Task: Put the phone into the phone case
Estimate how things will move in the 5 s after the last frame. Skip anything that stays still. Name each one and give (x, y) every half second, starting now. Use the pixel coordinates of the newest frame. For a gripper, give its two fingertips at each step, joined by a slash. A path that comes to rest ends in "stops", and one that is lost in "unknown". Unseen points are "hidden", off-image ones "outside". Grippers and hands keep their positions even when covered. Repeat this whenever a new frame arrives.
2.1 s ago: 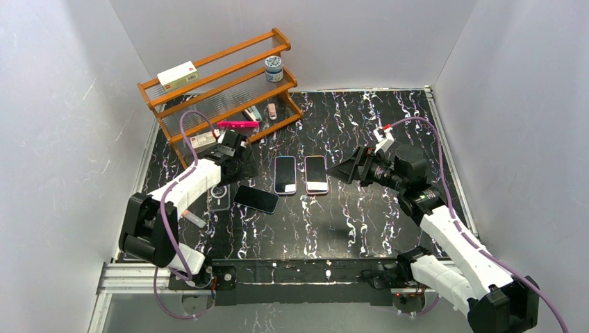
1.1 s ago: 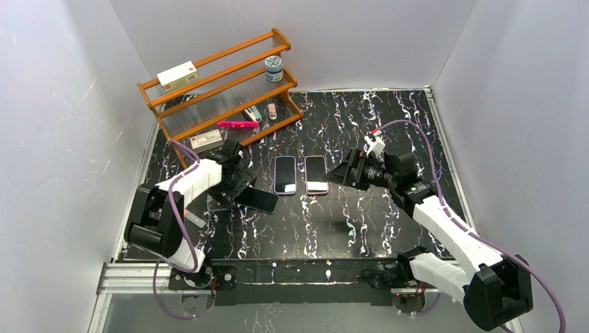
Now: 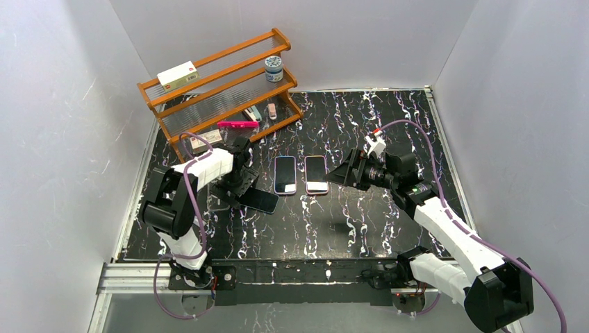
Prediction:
black phone: (256, 199) (258, 207) (261, 214) (265, 221) (270, 223) (274, 217) (283, 203) (291, 197) (297, 194) (301, 190) (302, 190)
robot's left gripper: (240, 208)/(252, 188) (241, 211)/(252, 196) (246, 221)/(259, 207) (250, 221)/(263, 207) (255, 220)/(268, 206) (255, 212)/(275, 197) (259, 193)/(280, 181) (257, 185)/(277, 173) (224, 187)/(241, 176) (224, 200)/(234, 194) (235, 204)/(236, 204)
robot's right gripper: (325, 176)/(339, 180) (314, 185)/(326, 188) (289, 212)/(296, 212) (281, 223)/(288, 223) (279, 224)/(281, 224) (281, 219)/(281, 219) (293, 205)/(293, 205) (302, 203)/(303, 203) (308, 200)/(308, 200) (312, 199)/(312, 199) (313, 199)/(314, 199)

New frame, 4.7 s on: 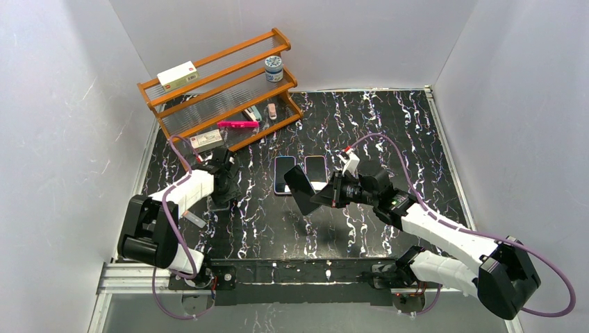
black phone: (302, 190) (302, 190) (302, 190) (297, 191) (283, 192) (269, 194) (260, 196) stops
clear phone case: (219, 192) (233, 200) (248, 205) (255, 204) (255, 203) (255, 203) (257, 201) stops
robot's left gripper: (228, 203)/(235, 199) (242, 207)/(242, 207) (268, 211)/(269, 211) (254, 192)/(265, 185) (231, 204)/(237, 199) (234, 204)/(236, 202) (242, 205)/(244, 203) (240, 205)/(242, 203) (237, 202)/(238, 200) stops
robot's right gripper: (313, 198)/(313, 198) (313, 199)/(313, 199) (313, 199)/(313, 199) (308, 200)/(308, 200) (295, 200)/(296, 200) (276, 199)/(276, 199) (268, 202)/(269, 202) stops

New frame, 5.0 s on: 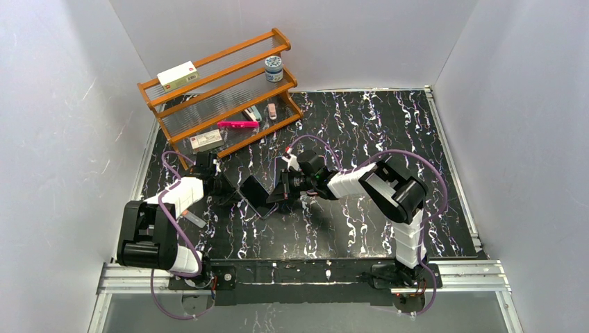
robot's right gripper: (269, 202)/(269, 202) (268, 202)/(269, 202) (270, 200)/(277, 200) (276, 200)/(279, 200) (271, 203)/(273, 203) (265, 200)/(271, 199) (256, 194)/(268, 192) (252, 194)/(264, 192) (249, 189)/(260, 191) (248, 192)/(256, 195) (255, 195)/(258, 196)

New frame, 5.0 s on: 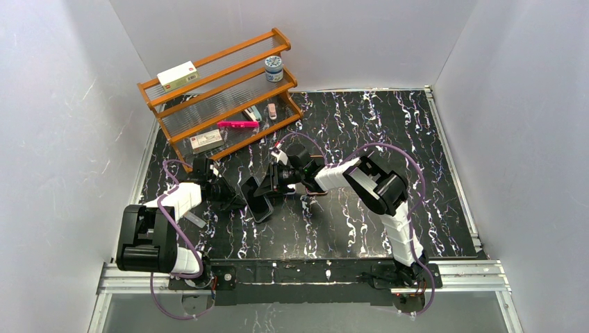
black phone: (256, 199) (257, 200) (258, 203) (259, 203) (274, 184) (279, 173) stops
clear phone case: (256, 200) (257, 201) (258, 204) (259, 204) (274, 185) (279, 174) stops
robot's left gripper: (244, 205)/(245, 203) (244, 205)/(247, 203) (245, 205)/(247, 202) (244, 205)/(248, 202) (241, 190)/(255, 177) (259, 177)/(264, 164) (275, 175)/(277, 169) stops
robot's right gripper: (255, 195)/(258, 196) (255, 196)/(259, 198) (260, 201)/(261, 201) (261, 201)/(262, 201) (276, 182)/(277, 182) (285, 172)/(285, 173) (283, 174)/(283, 174) (283, 173)/(284, 176) (289, 184)/(290, 189) (290, 187)/(290, 189) (291, 191)/(291, 191)

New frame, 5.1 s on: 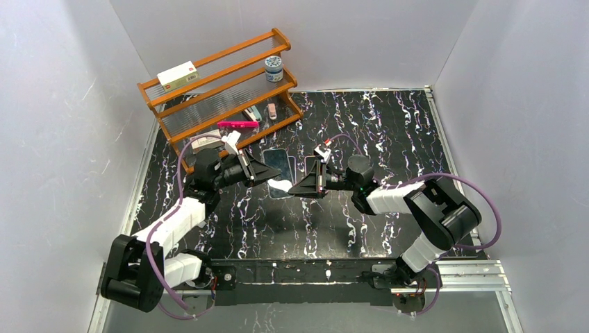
black phone: (278, 173) (278, 176) (287, 186) (289, 187) (291, 189) (291, 186) (290, 181) (288, 177) (303, 174) (335, 164) (342, 174)
clear phone case: (278, 173) (278, 176) (287, 186) (289, 187) (291, 189) (291, 186) (290, 181) (288, 177) (303, 174) (335, 164) (342, 174)
robot's left gripper: (278, 172)/(278, 172) (278, 175)/(279, 175) (288, 184)/(288, 184) (293, 190)/(293, 190) (293, 190)/(293, 190) (292, 182)/(292, 181) (288, 171)/(288, 171) (283, 171)/(286, 169) (272, 176)/(287, 171) (263, 183)/(282, 183) (260, 185)/(279, 187)
robot's right gripper: (290, 191)/(290, 192) (292, 185)/(294, 189) (301, 174)/(303, 175) (302, 170)/(303, 171) (304, 171)/(304, 171) (301, 171)/(303, 172) (293, 185)/(293, 186) (293, 189)/(293, 189) (306, 186)/(306, 187) (337, 173)/(338, 173) (344, 182)/(345, 183)

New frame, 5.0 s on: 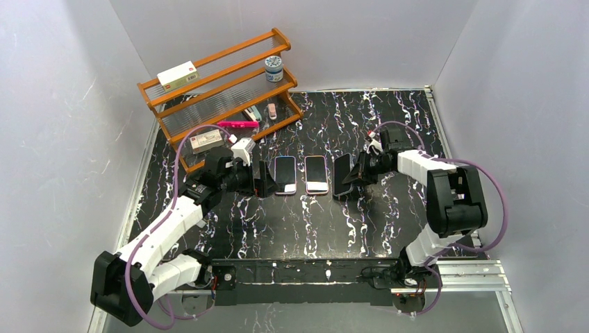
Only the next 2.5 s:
robot's left gripper: (260, 185)/(279, 187) (259, 184)/(278, 186) (259, 184)/(278, 186) (258, 183)/(278, 184) (258, 163)/(279, 160) (253, 152)/(273, 148)
robot's right gripper: (345, 182)/(346, 183) (350, 177)/(353, 179) (351, 174)/(361, 180) (352, 159)/(370, 169) (350, 151)/(367, 156) (357, 150)/(374, 153)

